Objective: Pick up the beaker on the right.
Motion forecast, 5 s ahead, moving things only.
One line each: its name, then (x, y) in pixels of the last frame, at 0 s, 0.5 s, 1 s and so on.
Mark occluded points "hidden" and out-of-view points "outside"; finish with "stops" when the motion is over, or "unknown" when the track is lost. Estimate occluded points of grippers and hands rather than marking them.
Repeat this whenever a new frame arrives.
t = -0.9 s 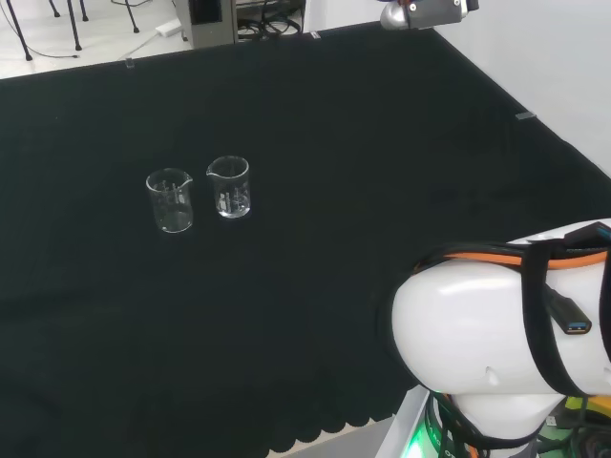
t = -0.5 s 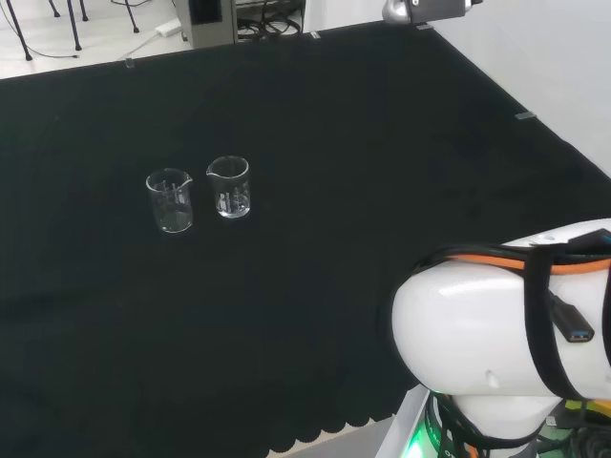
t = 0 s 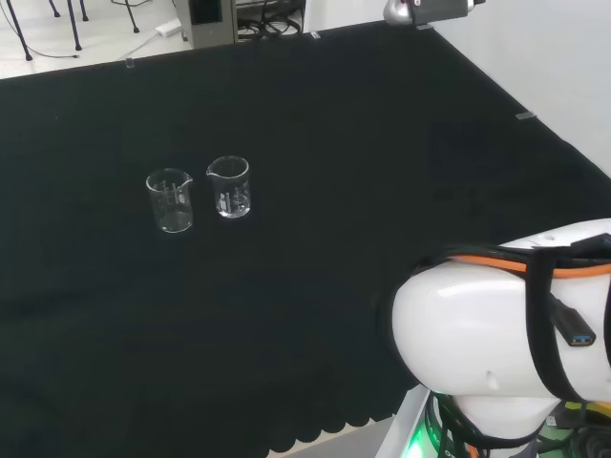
robot's hand: outside outside outside (311, 47) (297, 83) (277, 100) (264, 124) (259, 135) (255, 150) (252, 161) (243, 170)

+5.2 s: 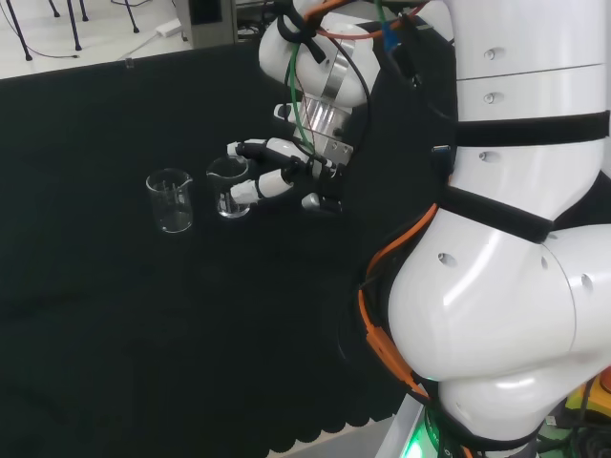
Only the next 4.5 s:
robot's hand: (241, 171) (230, 167) (225, 165) (225, 167) (224, 169) (221, 168) (218, 170) (218, 172) (217, 178) (220, 172)

